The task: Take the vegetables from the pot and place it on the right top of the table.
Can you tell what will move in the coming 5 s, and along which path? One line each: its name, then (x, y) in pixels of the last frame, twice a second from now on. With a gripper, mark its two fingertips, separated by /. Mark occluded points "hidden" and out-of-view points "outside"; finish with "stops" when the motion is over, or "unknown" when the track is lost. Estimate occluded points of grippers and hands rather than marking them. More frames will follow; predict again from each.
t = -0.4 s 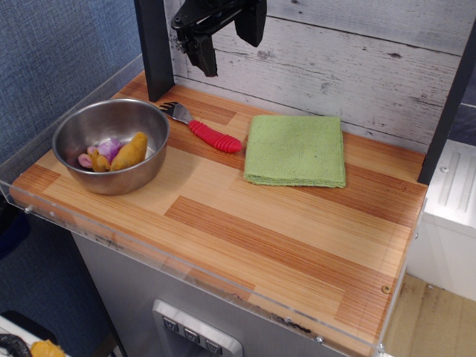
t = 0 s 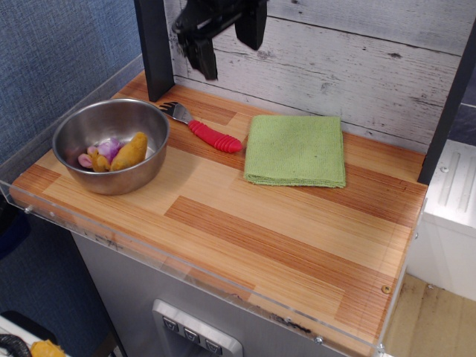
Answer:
yellow and purple plush toy: (117, 154) (117, 154) (117, 154) (117, 154) (117, 154) (117, 154) (118, 152) (121, 114) (149, 45) (245, 29) (300, 68)
black robot gripper: (212, 80)/(255, 50) (177, 94)/(214, 63) (141, 109)/(173, 77) (121, 129)/(150, 97) (111, 153)/(141, 122) (104, 172)/(136, 141) (107, 170)/(129, 147) (106, 131)/(131, 105) (132, 62)/(157, 34) (225, 48)/(254, 21) (280, 85)/(312, 60)

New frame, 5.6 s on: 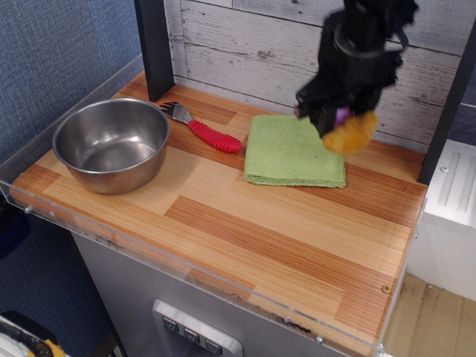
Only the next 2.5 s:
yellow and purple plush toy: (345, 128) (364, 163) (374, 171) stops
black robot gripper: (325, 138)/(360, 121) (344, 171)/(381, 154) (347, 184)/(393, 163) (335, 173)/(385, 155) (321, 122)/(376, 99) (308, 73)/(367, 44)

